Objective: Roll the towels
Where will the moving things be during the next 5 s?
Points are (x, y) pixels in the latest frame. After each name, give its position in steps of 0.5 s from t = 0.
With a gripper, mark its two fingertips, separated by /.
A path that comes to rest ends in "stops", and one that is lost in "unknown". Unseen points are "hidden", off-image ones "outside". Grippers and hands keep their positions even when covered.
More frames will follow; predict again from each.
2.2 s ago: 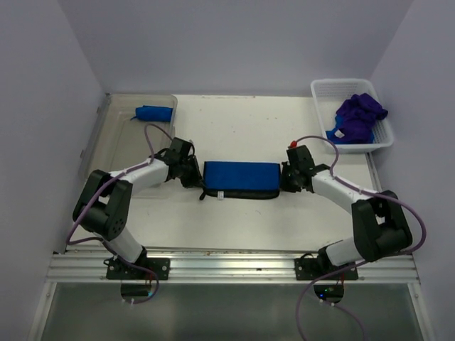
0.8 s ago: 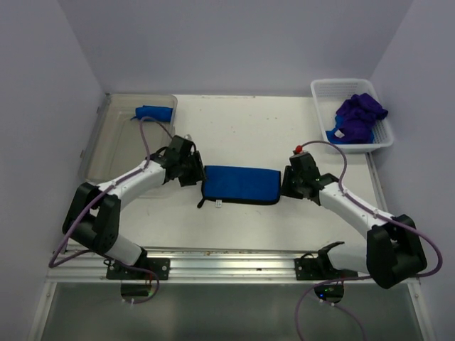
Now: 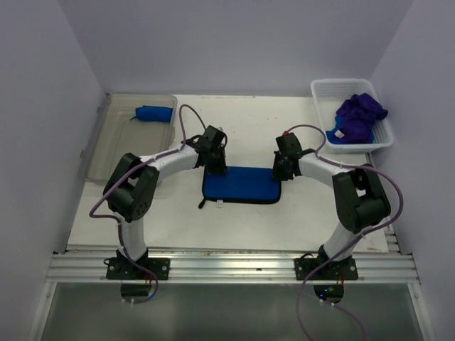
robot's left gripper: (226, 173)/(226, 173) (223, 175)/(223, 175) (238, 163)/(238, 163) (249, 157)/(253, 158) (227, 179)/(231, 180) (220, 221)/(230, 220) (227, 225)/(234, 224) (231, 226)/(234, 225) (226, 226)/(235, 223) (234, 224)/(235, 223) (235, 224)/(235, 224)
robot's right gripper: (273, 178)/(275, 178) (275, 177)/(275, 178) (263, 205)/(263, 205) (265, 194)/(267, 194) (265, 214)/(265, 214) (265, 215)/(271, 215) (264, 218)/(268, 218) (265, 220)/(267, 220) (265, 222)/(269, 222) (266, 224)/(271, 224) (268, 225)/(268, 225)

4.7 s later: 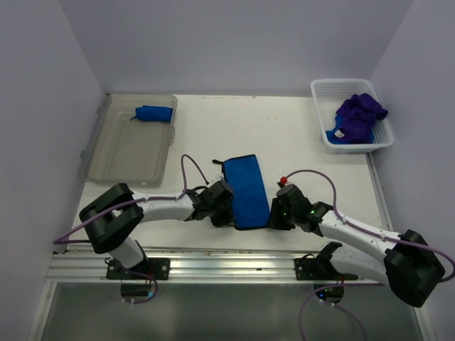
blue towel with black trim: (247, 192) (245, 192) (243, 192) (243, 192) (243, 190) (244, 190) (245, 190) (245, 189) (241, 186) (237, 183) (233, 180)
robot's left gripper: (235, 224)/(235, 224) (232, 225)/(232, 225) (231, 224)/(231, 224) (229, 216)/(234, 215) (237, 207)/(240, 206) (242, 194)/(244, 194) (244, 196)/(245, 196) (245, 197)/(247, 196) (247, 196)/(248, 196) (244, 196)/(248, 196) (228, 185)/(235, 185)
robot's right gripper: (267, 225)/(270, 226) (268, 221)/(268, 221) (266, 216)/(266, 216) (267, 219)/(267, 219) (272, 207)/(276, 208) (267, 213)/(276, 216) (263, 212)/(266, 214) (266, 209)/(266, 209) (258, 198)/(258, 198) (252, 191)/(252, 191) (248, 190)/(248, 190)

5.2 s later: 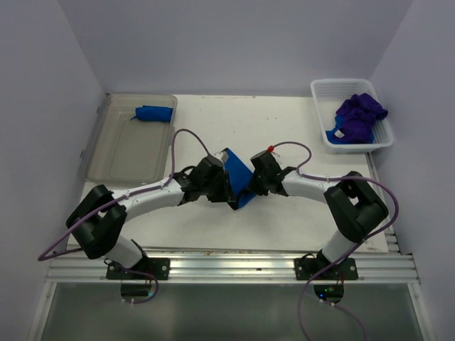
blue towel with black trim: (232, 179) (232, 178) (232, 178) (232, 178) (233, 179) (233, 179) (238, 182) (249, 189) (251, 191) (250, 192) (247, 199)
robot's left gripper: (232, 199)/(235, 199) (242, 196)/(244, 196) (247, 194)/(249, 194) (243, 195)/(245, 195) (239, 197)/(240, 197) (239, 197)/(240, 197) (239, 197)/(240, 197) (236, 199)/(238, 200) (239, 199)/(240, 200) (236, 197)/(238, 197) (210, 167)/(214, 166)
robot's right gripper: (247, 189)/(247, 189) (247, 189)/(247, 189) (247, 189)/(247, 189) (247, 189)/(248, 189) (248, 179)/(250, 180) (254, 183)/(254, 183) (256, 184)/(256, 184) (258, 207)/(258, 207) (261, 210)/(261, 210) (260, 210)/(260, 210) (237, 206)/(239, 206)

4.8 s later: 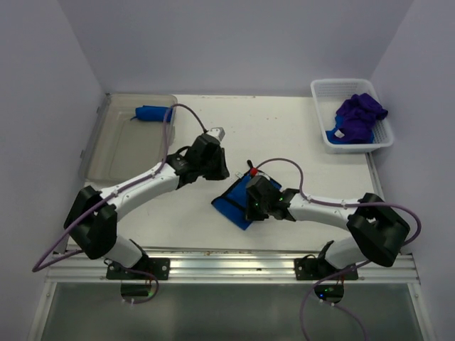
blue towel with black trim: (247, 199) (247, 199) (247, 199) (248, 199) (251, 201) (252, 204) (250, 205) (248, 205) (250, 207) (252, 209) (255, 210)
robot's left gripper: (225, 174)/(228, 174) (198, 174)/(202, 173) (200, 184)/(203, 183) (200, 204)/(217, 198) (217, 206)/(225, 203) (225, 207)/(225, 207) (224, 209)/(224, 208) (214, 199)/(226, 193) (224, 204)/(229, 202) (234, 206)/(238, 205) (239, 208)/(242, 207)
robot's right gripper: (243, 217)/(243, 217) (236, 215)/(243, 209) (236, 222)/(240, 216) (234, 219)/(234, 219) (233, 220)/(233, 220) (228, 222)/(235, 213) (230, 218)/(231, 218) (232, 213)/(232, 213) (236, 213)/(236, 213) (241, 218)/(241, 218) (243, 222)/(244, 223)

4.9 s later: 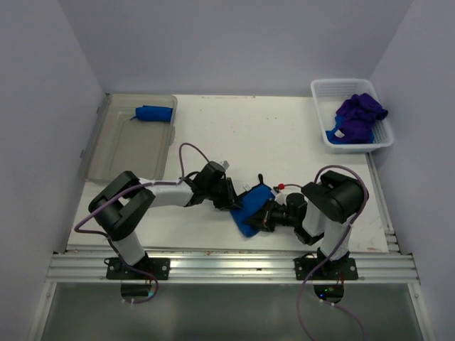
blue towel with black trim: (255, 210) (255, 210) (255, 210) (255, 210) (254, 210) (254, 209) (251, 208) (243, 209) (237, 211) stops
robot's left gripper: (239, 207)/(242, 206) (238, 209)/(241, 208) (238, 210)/(241, 208) (239, 210)/(242, 209) (237, 210)/(241, 209) (237, 210)/(240, 209) (235, 210)/(239, 209) (209, 203)/(224, 198) (202, 213)/(219, 207) (205, 214)/(221, 207) (216, 212)/(223, 209)
robot's right gripper: (242, 222)/(243, 223) (250, 199)/(255, 200) (244, 229)/(244, 229) (249, 224)/(249, 224) (251, 222)/(252, 222) (240, 227)/(246, 223) (242, 224)/(244, 222) (233, 224)/(234, 224) (228, 223)/(229, 223) stops

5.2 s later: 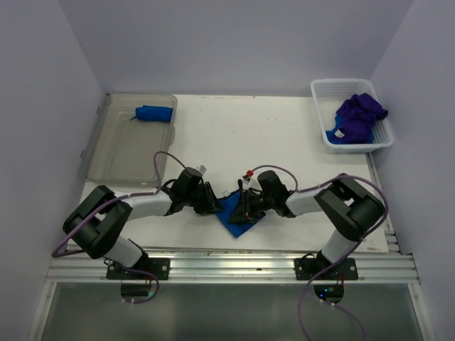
blue towel with black trim: (239, 212) (239, 211) (239, 210) (240, 206) (240, 205) (238, 207) (236, 210) (234, 210) (233, 209) stops
robot's left gripper: (220, 210)/(223, 209) (220, 209)/(223, 208) (219, 210)/(222, 209) (214, 210)/(226, 205) (210, 206)/(227, 199) (212, 212)/(228, 205) (220, 210)/(224, 208) (220, 210)/(225, 208) (220, 211)/(225, 209) (213, 207)/(230, 199) (210, 212)/(228, 204)
robot's right gripper: (228, 222)/(230, 222) (228, 221)/(239, 214) (228, 231)/(235, 222) (236, 220)/(238, 218) (235, 218)/(237, 217) (234, 220)/(235, 220) (234, 217)/(243, 217) (219, 230)/(229, 217) (228, 226)/(233, 217) (231, 213)/(234, 210) (227, 214)/(229, 213)

